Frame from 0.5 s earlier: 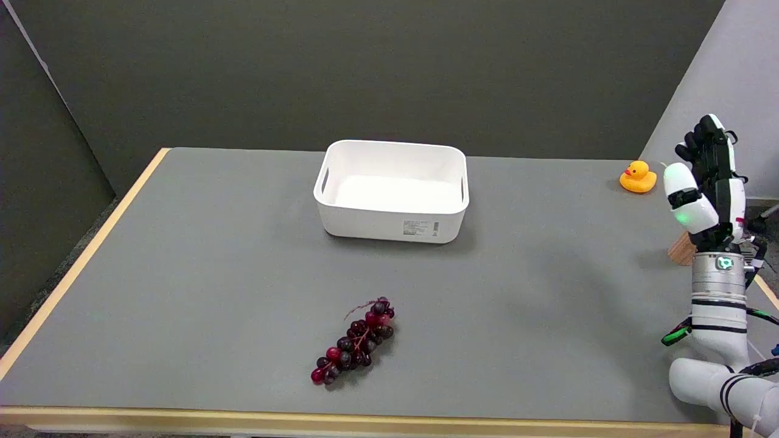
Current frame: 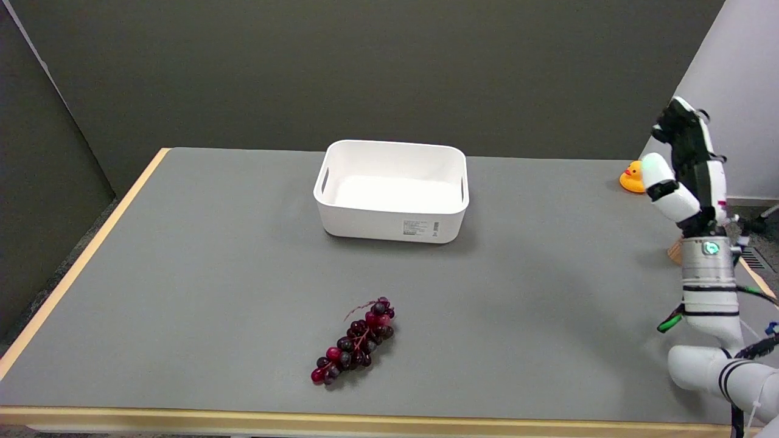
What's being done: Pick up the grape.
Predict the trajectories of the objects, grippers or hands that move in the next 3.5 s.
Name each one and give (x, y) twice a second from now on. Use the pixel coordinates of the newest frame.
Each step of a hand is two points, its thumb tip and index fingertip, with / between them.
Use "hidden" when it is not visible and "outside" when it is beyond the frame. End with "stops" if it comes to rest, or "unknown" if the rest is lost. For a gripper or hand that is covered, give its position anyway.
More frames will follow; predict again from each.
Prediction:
white five-fingered robot hand: (649, 156)/(656, 131) (557, 206)/(543, 153) (466, 256)/(430, 175) (435, 320)/(380, 245) (418, 373)/(348, 311) (393, 369)/(326, 306) (377, 364)/(315, 308) (365, 358)/(313, 315)

